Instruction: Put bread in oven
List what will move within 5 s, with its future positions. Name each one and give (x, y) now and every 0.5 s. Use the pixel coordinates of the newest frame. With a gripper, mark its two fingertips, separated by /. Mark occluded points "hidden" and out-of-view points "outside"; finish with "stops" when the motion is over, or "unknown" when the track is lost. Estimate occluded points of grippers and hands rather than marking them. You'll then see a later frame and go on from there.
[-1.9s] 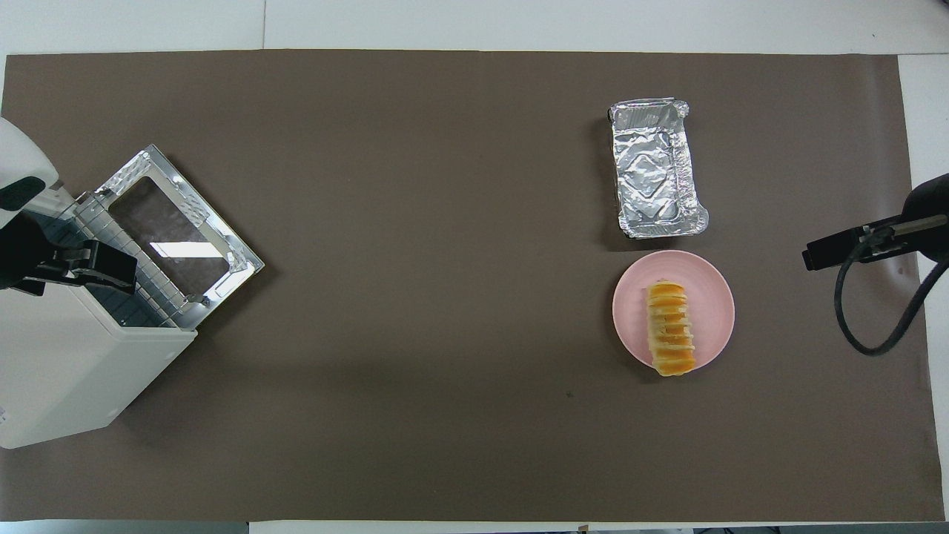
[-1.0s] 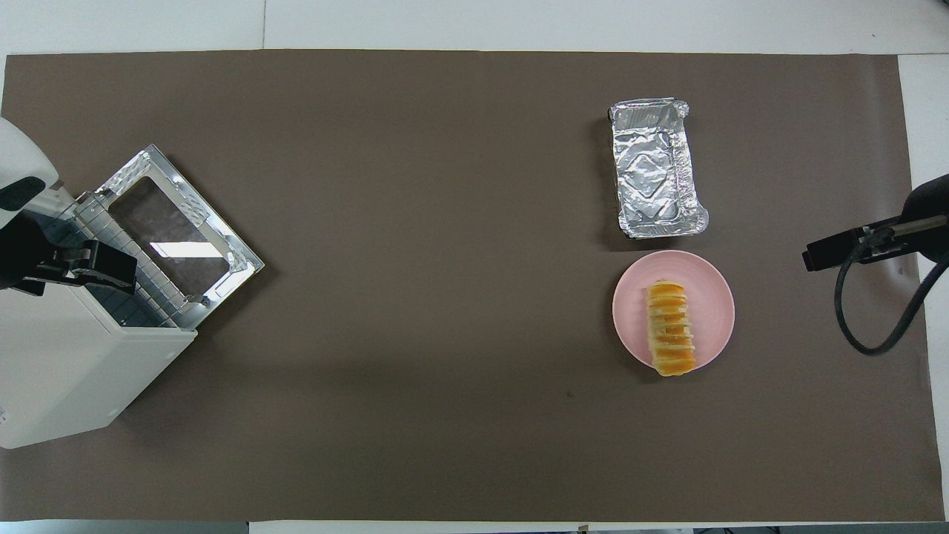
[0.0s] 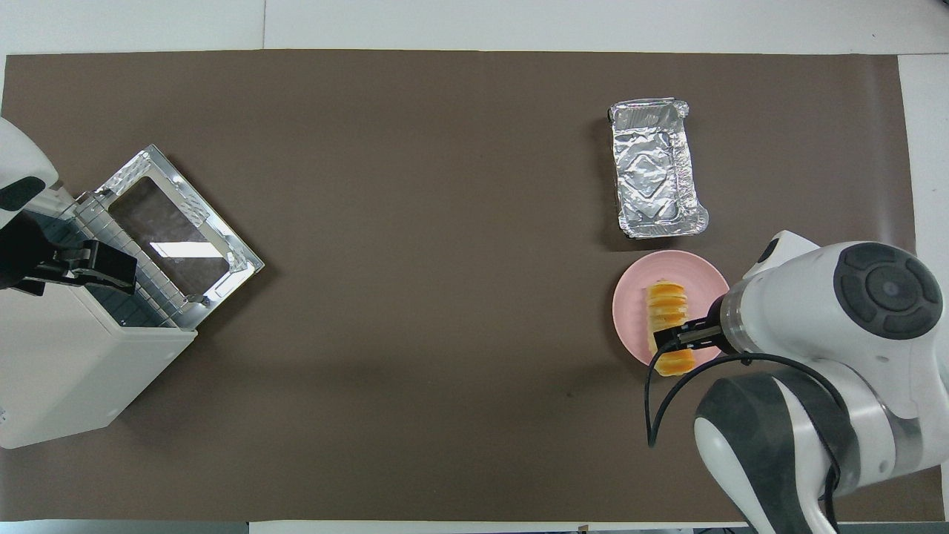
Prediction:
ridged yellow bread: (670, 328) (670, 328) (670, 328) (668, 326) (686, 319) (706, 257) (687, 188) (663, 169) (647, 166) stops
robot's right gripper: (732, 325)/(670, 339) (690, 300)/(637, 311) (681, 294)/(629, 305) (666, 297)/(646, 302) (680, 296)/(676, 297) (703, 226)/(699, 228) (687, 154)/(682, 155) (650, 128)/(645, 129) (646, 136)/(639, 139) (696, 123)/(651, 140) (699, 135)/(670, 145)

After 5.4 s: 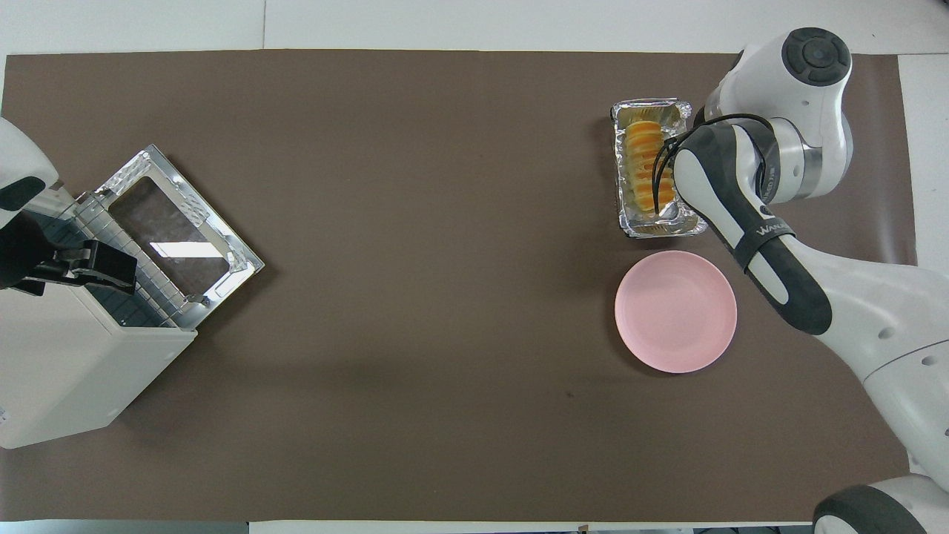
ridged yellow bread: (647, 166) (651, 172) (557, 200) (468, 236) (416, 288) (424, 298) stops
aluminium foil tray: (657, 168) (658, 175) (560, 204) (467, 241) (412, 294) (423, 306) stops
robot's left gripper: (126, 283)/(40, 285) (126, 283)/(40, 285) (126, 283)/(40, 285) (126, 283)/(40, 285) (126, 283)/(40, 285) (126, 283)/(40, 285) (126, 283)/(40, 285) (167, 257)/(83, 259) (308, 226)/(235, 235) (374, 196)/(312, 206) (483, 265)/(424, 263)
robot's right gripper: (691, 146)/(677, 152) (682, 150)/(681, 150) (652, 156)/(652, 156) (487, 227)/(486, 227) (451, 273)/(450, 273) (467, 278)/(446, 281) (579, 226)/(517, 229) (740, 196)/(674, 213) (833, 248)/(756, 264) (876, 256)/(797, 266) (885, 244)/(805, 253)

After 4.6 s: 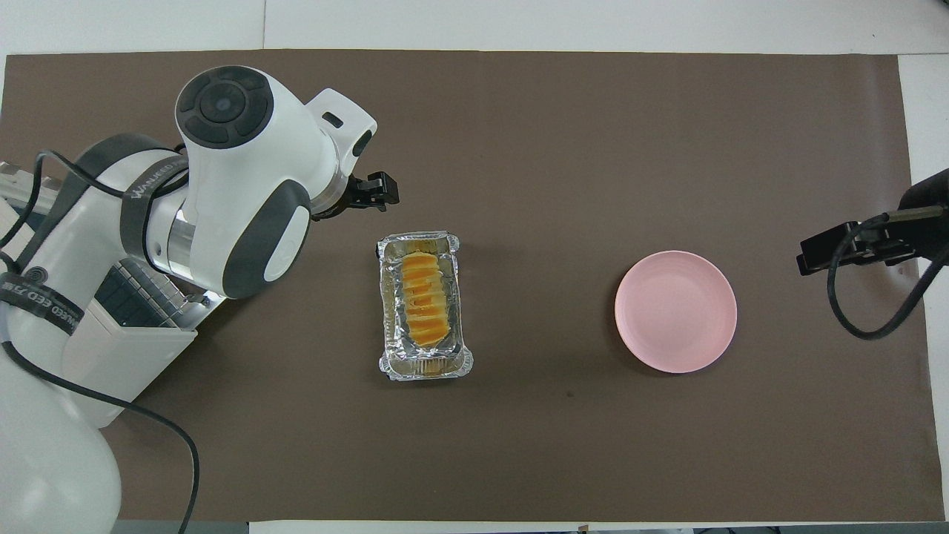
ridged yellow bread: (424, 298) (424, 298) (425, 298) (420, 288) (363, 243) (218, 201) (136, 219) (119, 237) (101, 253) (94, 260) (103, 262)
aluminium foil tray: (423, 306) (423, 306) (423, 306) (419, 296) (362, 250) (214, 207) (129, 226) (111, 241) (95, 254) (88, 259) (97, 259)
robot's left gripper: (380, 201)/(319, 211) (491, 283)/(437, 280) (484, 298)/(450, 296) (465, 303)/(459, 303) (419, 238)/(418, 238) (237, 167)/(236, 167) (167, 187)/(166, 188) (152, 207)/(151, 207) (127, 225)/(126, 226) (119, 233)/(118, 234) (132, 232)/(117, 242)

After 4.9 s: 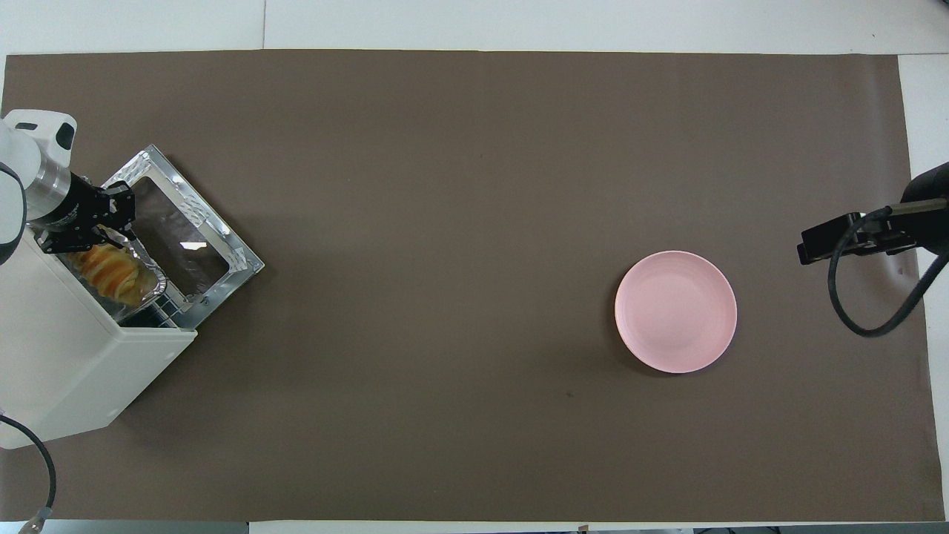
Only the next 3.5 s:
robot's left gripper: (128, 233)/(117, 240) (147, 209)/(98, 240) (122, 164)/(59, 190) (97, 197)/(16, 205) (147, 231)/(70, 229) (132, 243)/(55, 242) (106, 240)/(24, 240) (110, 235)/(29, 234)

